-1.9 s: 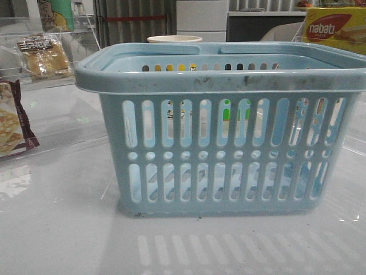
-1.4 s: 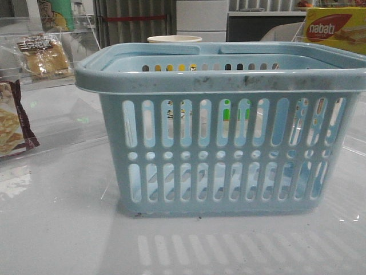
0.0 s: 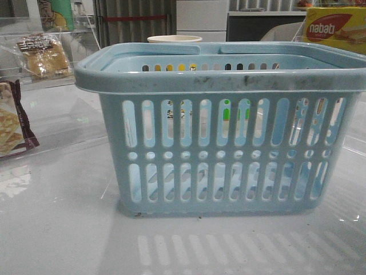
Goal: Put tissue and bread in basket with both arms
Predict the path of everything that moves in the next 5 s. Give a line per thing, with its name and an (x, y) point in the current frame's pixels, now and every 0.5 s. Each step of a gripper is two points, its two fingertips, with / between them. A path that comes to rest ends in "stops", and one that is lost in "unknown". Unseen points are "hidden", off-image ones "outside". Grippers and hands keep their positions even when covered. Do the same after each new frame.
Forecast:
black and white tissue pack: hidden hidden hidden hidden hidden hidden hidden hidden (251, 53) (256, 145) (256, 169)

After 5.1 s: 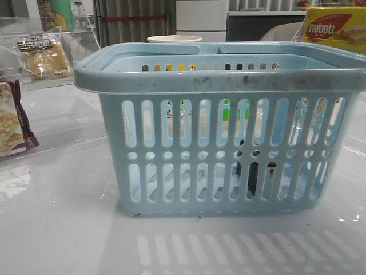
packaged bread: (44, 57) (44, 57) (44, 57) (44, 57) (45, 56) (48, 55) (54, 53) hidden (159, 1) (183, 63) (186, 119)
left gripper: outside outside outside (0, 32)/(27, 31) (1, 43)/(37, 41) (16, 52)/(48, 46) (42, 52)/(53, 41) outside outside (179, 58)/(186, 50) (167, 37)/(193, 38)

